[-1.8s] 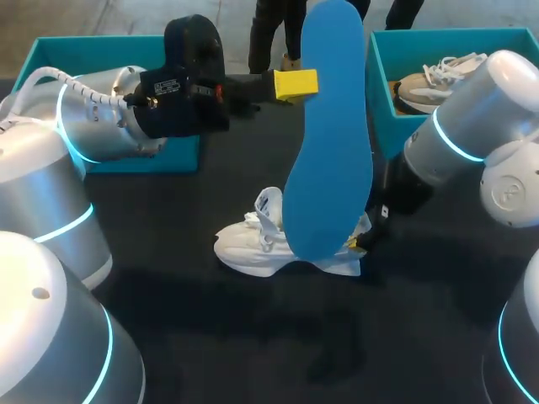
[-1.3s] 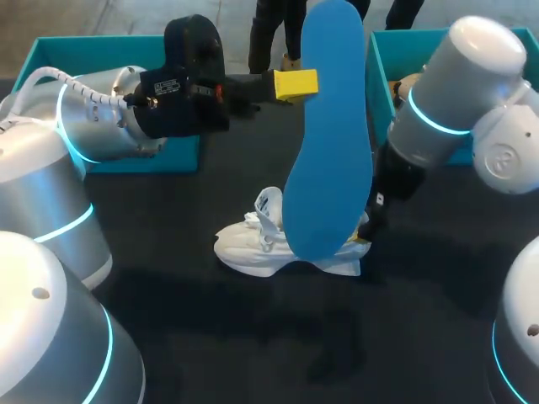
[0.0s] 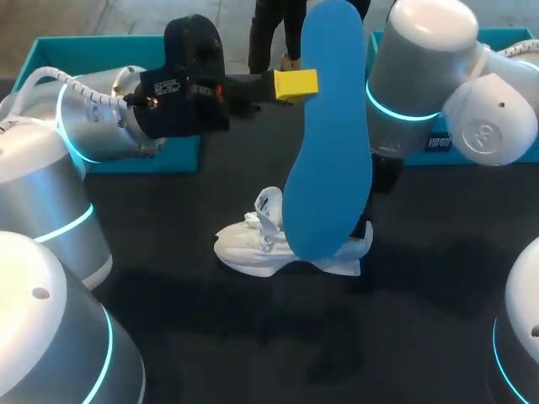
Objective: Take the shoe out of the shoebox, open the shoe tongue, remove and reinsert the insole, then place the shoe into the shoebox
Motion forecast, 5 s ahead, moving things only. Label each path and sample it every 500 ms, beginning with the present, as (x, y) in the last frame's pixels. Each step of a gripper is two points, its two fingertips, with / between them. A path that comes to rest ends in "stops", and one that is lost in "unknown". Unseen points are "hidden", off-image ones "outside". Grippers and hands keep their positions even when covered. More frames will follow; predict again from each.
white sneaker: (293, 240) (293, 240) (293, 240) (293, 240) (293, 240) (293, 240) (293, 240) (289, 229) (292, 210) (298, 202) (301, 211)
robot's right gripper: (352, 238)/(357, 201) (351, 238)/(356, 201) (351, 238)/(356, 201) (340, 223)/(340, 187) (324, 224)/(327, 203) (322, 227)/(323, 213) (321, 230)/(322, 225) (319, 226)/(319, 225) (320, 219)/(321, 218) (320, 221)/(322, 220) (321, 227)/(323, 227)

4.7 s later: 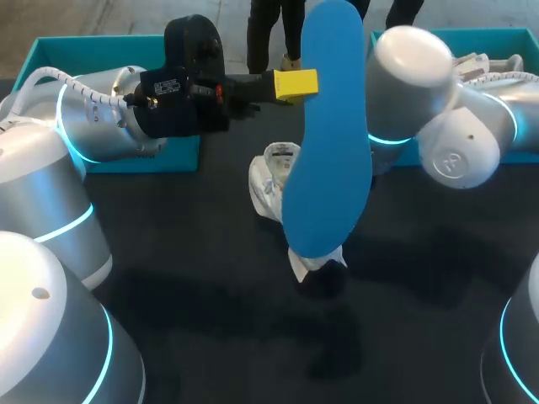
white sneaker: (297, 209) (303, 213) (306, 221) stops
robot's right gripper: (322, 224)/(323, 223) (322, 230)/(323, 230) (322, 233)/(330, 232) (302, 225)/(338, 219) (310, 215)/(346, 205) (310, 216)/(346, 206) (306, 198)/(339, 193) (298, 155)/(327, 162) (308, 140)/(328, 155) (309, 104)/(319, 129) (304, 104)/(313, 136)

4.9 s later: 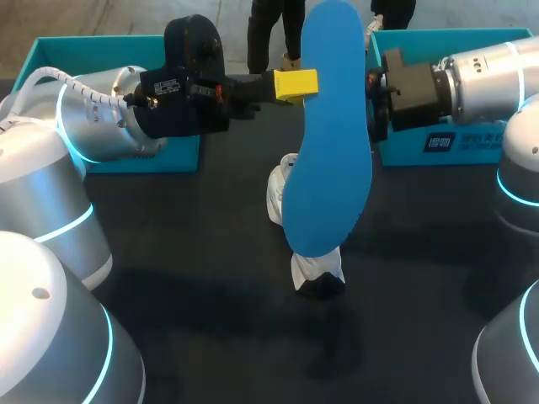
blue and black insole: (329, 135) (329, 135) (329, 135) (328, 134) (313, 135) (297, 136) (287, 133) (281, 129) (275, 124) (272, 132) (274, 140)
robot's left gripper: (319, 79)/(318, 79) (319, 79)/(318, 79) (319, 79)/(318, 79) (318, 80)/(317, 80) (291, 103)/(290, 104) (278, 123)/(278, 124) (271, 118)/(271, 119) (261, 113)/(260, 115) (260, 113)/(259, 114) (258, 134)/(257, 136) (259, 152)/(258, 153)

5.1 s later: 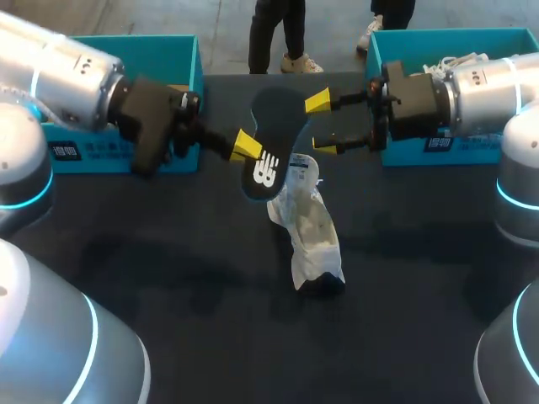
blue and black insole: (275, 141) (276, 144) (279, 146) (283, 149) (285, 144) (289, 145) (290, 149) (289, 154) (288, 159) (286, 162) (283, 161)
robot's left gripper: (259, 153)/(258, 154) (265, 158)/(265, 159) (272, 161)/(272, 161) (278, 167)/(278, 167) (281, 167)/(280, 167) (279, 162)/(270, 173) (273, 149)/(246, 171) (273, 130)/(235, 155) (270, 124)/(223, 149) (270, 122)/(216, 141) (282, 116)/(225, 125)
robot's right gripper: (306, 109)/(313, 142) (304, 109)/(311, 142) (294, 104)/(298, 140) (286, 113)/(289, 136) (287, 127)/(287, 129) (291, 130)/(291, 132) (291, 135)/(291, 137) (288, 140)/(288, 141) (287, 144)/(287, 146) (285, 149)/(285, 150) (280, 148)/(280, 150)

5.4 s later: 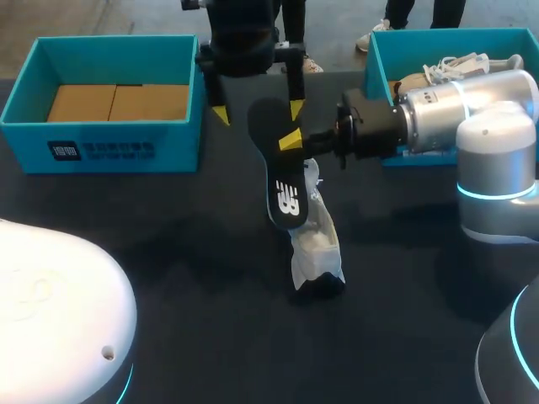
robot's left gripper: (289, 115)/(232, 120) (291, 114)/(234, 120) (289, 116)/(232, 122) (293, 108)/(237, 120) (282, 109)/(232, 129) (277, 105)/(235, 133) (270, 107)/(240, 136) (258, 106)/(242, 139) (258, 109)/(252, 144) (265, 113)/(264, 135) (271, 113)/(270, 129)
robot's right gripper: (280, 147)/(280, 149) (280, 146)/(281, 147) (281, 146)/(281, 148) (280, 147)/(281, 148) (283, 146)/(283, 148) (287, 146)/(287, 148) (287, 144)/(287, 146) (290, 143)/(291, 145) (286, 143)/(286, 144) (276, 141)/(277, 142) (271, 140)/(271, 142)

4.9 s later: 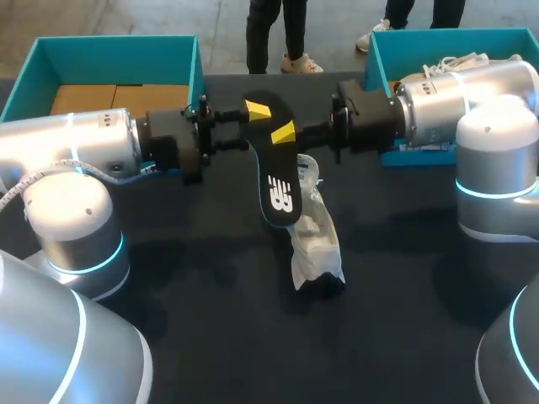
blue and black insole: (274, 157) (272, 152) (273, 154) (274, 158) (274, 160) (273, 162) (271, 163) (264, 166) (261, 172) (265, 179) (269, 181)
robot's left gripper: (269, 113)/(269, 131) (272, 118)/(272, 125) (271, 123)/(271, 126) (274, 129)/(273, 131) (272, 131)/(272, 134) (272, 131)/(272, 134) (271, 132)/(271, 135) (267, 134)/(267, 138) (266, 145)/(266, 148) (276, 162)/(275, 166) (277, 164)/(277, 168)
robot's right gripper: (272, 141)/(272, 142) (271, 139)/(271, 141) (272, 138)/(272, 140) (278, 133)/(283, 153) (300, 134)/(310, 170) (307, 132)/(316, 166) (308, 131)/(317, 166) (322, 137)/(335, 176) (337, 153)/(356, 192) (345, 171)/(365, 210) (345, 176)/(365, 215)

